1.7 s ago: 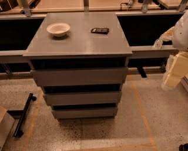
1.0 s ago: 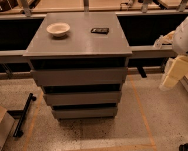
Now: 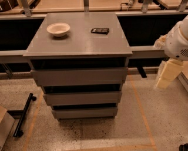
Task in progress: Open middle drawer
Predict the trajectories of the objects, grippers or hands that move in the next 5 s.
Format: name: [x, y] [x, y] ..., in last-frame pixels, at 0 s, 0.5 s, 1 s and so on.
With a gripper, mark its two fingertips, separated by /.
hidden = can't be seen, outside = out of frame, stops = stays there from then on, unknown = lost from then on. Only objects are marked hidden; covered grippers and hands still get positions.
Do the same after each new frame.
robot gripper with yellow fingers: [157, 88]/[156, 42] [143, 91]/[146, 50] [136, 94]/[141, 56] [133, 98]/[139, 62] [130, 102]/[137, 68] [122, 106]/[129, 76] [120, 108]/[127, 79] [120, 110]/[127, 81] [115, 111]/[121, 85] [111, 112]/[116, 89] [107, 109]/[112, 88]

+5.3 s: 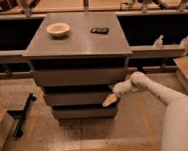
gray drawer: [83, 97] [83, 97] [83, 97] [83, 98] [82, 98] [82, 99] [82, 101] [82, 100] [82, 100] [82, 101] [82, 102]
robot gripper with yellow fingers: [104, 106]/[109, 86] [103, 106]/[108, 87] [102, 106]/[108, 86] [101, 104]/[107, 86] [101, 103]/[107, 90] [101, 103]/[105, 93] [102, 104]/[103, 98] [102, 103]/[103, 97] [101, 104]/[104, 96] [100, 106]/[105, 94] [101, 113]/[109, 98]

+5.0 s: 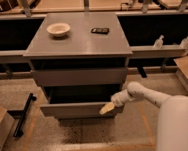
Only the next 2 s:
gray drawer: [82, 102] [82, 105] [82, 108] stops
robot gripper with yellow fingers: [101, 113]/[109, 98] [102, 116]/[110, 103] [104, 120]/[112, 107] [104, 123]/[112, 109] [104, 125]/[112, 111]

